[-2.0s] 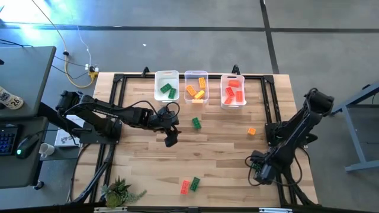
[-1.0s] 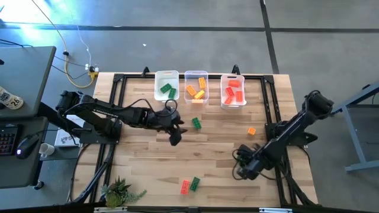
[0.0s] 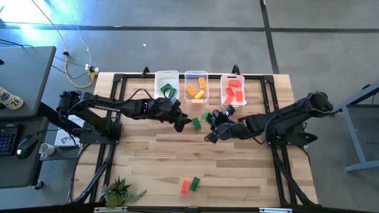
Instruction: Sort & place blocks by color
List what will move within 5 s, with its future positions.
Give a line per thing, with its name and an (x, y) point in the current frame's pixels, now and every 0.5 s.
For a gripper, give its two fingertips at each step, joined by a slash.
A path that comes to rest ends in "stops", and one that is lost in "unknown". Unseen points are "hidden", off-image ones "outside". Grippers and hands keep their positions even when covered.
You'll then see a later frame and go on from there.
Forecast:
small green brick: (207, 117) (201, 104) (197, 105) (192, 107) (187, 107) (183, 101) (178, 96) (174, 91) hidden (161, 96) hidden
robot's left gripper: (188, 116)/(191, 121) (187, 112)/(191, 116) (189, 107)/(193, 111) (188, 107)/(192, 111) (187, 106)/(191, 110) (188, 106)/(191, 109) (184, 103)/(186, 105) (171, 91)/(173, 92) (164, 85)/(167, 87) (163, 83)/(169, 87) (173, 88)/(177, 92)
robot's right gripper: (207, 120)/(209, 116) (200, 107)/(202, 103) (196, 109)/(198, 106) (192, 112)/(194, 109) (191, 113)/(193, 109) (190, 113)/(192, 109) (191, 116)/(196, 107) (195, 121)/(200, 113) (208, 126)/(214, 118) (222, 129)/(228, 121) (242, 126)/(248, 119)

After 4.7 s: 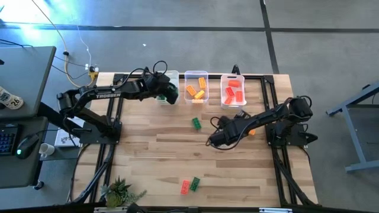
robot's left gripper: (168, 86)/(173, 90) (173, 89)/(178, 93) (174, 90)/(179, 95) (176, 91)/(180, 96) (175, 91)/(179, 95) (175, 90)/(179, 96) (177, 93)/(180, 99) (180, 106)/(183, 112) (182, 113)/(184, 120) (183, 125)/(184, 133) (183, 129)/(183, 137)
robot's right gripper: (231, 128)/(237, 120) (247, 126)/(253, 118) (250, 128)/(256, 121) (249, 132)/(254, 124) (249, 134)/(253, 126) (250, 136)/(253, 129) (243, 135)/(245, 131) (213, 122)/(215, 118) (198, 97)/(200, 94) (196, 89)/(199, 86) (194, 90)/(199, 84)

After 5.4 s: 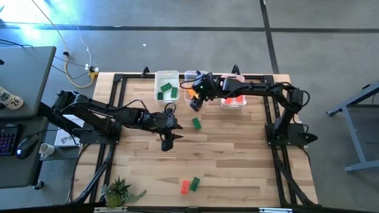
long green brick: (195, 184) (195, 184) (195, 184) (195, 184) (195, 184) (195, 184) (194, 181) (193, 179) (192, 176) (189, 159) (186, 142)
robot's left gripper: (183, 129)/(183, 137) (177, 125)/(178, 132) (175, 124)/(178, 130) (175, 124)/(178, 130) (175, 124)/(178, 130) (175, 124)/(178, 130) (175, 124)/(178, 130) (174, 124)/(178, 130) (175, 126)/(178, 132) (177, 132)/(180, 137) (178, 134)/(181, 138)
robot's right gripper: (191, 100)/(196, 93) (194, 131)/(195, 123) (196, 152)/(192, 143) (198, 172)/(191, 164) (198, 182)/(190, 175) (199, 185)/(192, 178) (200, 186)/(192, 179) (198, 187)/(194, 183) (197, 178)/(194, 174) (191, 156)/(189, 152) (190, 140)/(189, 136)

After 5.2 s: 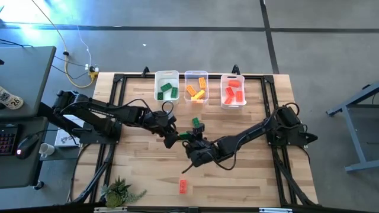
long green brick: (185, 135) (183, 134) (182, 133) (176, 110) (170, 88) (166, 86) hidden hidden (170, 98) stops
robot's left gripper: (178, 134)/(181, 138) (179, 133)/(181, 138) (179, 133)/(180, 135) (177, 123)/(178, 125) (168, 95)/(170, 97) (161, 85)/(164, 87) (165, 90)/(169, 94) (167, 95)/(172, 101) (161, 96)/(166, 101) (161, 100)/(166, 105) (161, 100)/(166, 105)
robot's right gripper: (188, 137)/(188, 133) (184, 136)/(184, 132) (183, 135)/(184, 131) (184, 136)/(186, 126) (185, 136)/(188, 126) (185, 137)/(187, 127) (184, 141)/(186, 131) (183, 153)/(182, 142) (183, 175)/(175, 166) (178, 180)/(170, 172) (184, 185)/(175, 179)

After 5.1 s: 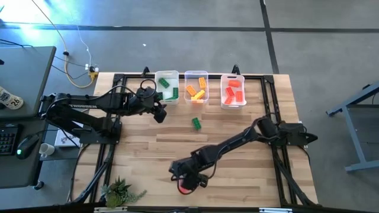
red brick: (183, 186) (183, 186) (182, 185) (181, 175) (182, 154) (195, 125) (205, 102) hidden hidden hidden (232, 98)
robot's right gripper: (187, 185)/(177, 181) (189, 187)/(179, 184) (188, 188)/(179, 184) (182, 179)/(179, 177) (186, 152)/(184, 148) (196, 130)/(196, 126) (212, 100)/(213, 96) (223, 91)/(225, 88) (234, 94)/(236, 90) (234, 92)/(238, 86) (226, 93)/(230, 88)

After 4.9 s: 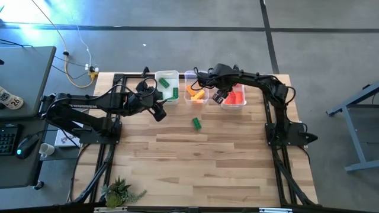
robot's left gripper: (162, 93)/(166, 100) (158, 88)/(163, 95) (149, 83)/(154, 90) (146, 82)/(151, 89) (146, 82)/(151, 89) (146, 82)/(151, 89) (146, 82)/(151, 89) (146, 82)/(151, 89) (146, 82)/(151, 89) (146, 87)/(151, 93) (148, 97)/(152, 103)
robot's right gripper: (229, 92)/(234, 86) (215, 109)/(220, 103) (197, 115)/(203, 111) (195, 118)/(201, 114) (194, 122)/(200, 118) (195, 128)/(201, 124) (195, 129)/(197, 127) (177, 120)/(179, 118) (161, 92)/(163, 90) (165, 93)/(168, 90) (162, 95)/(167, 91)

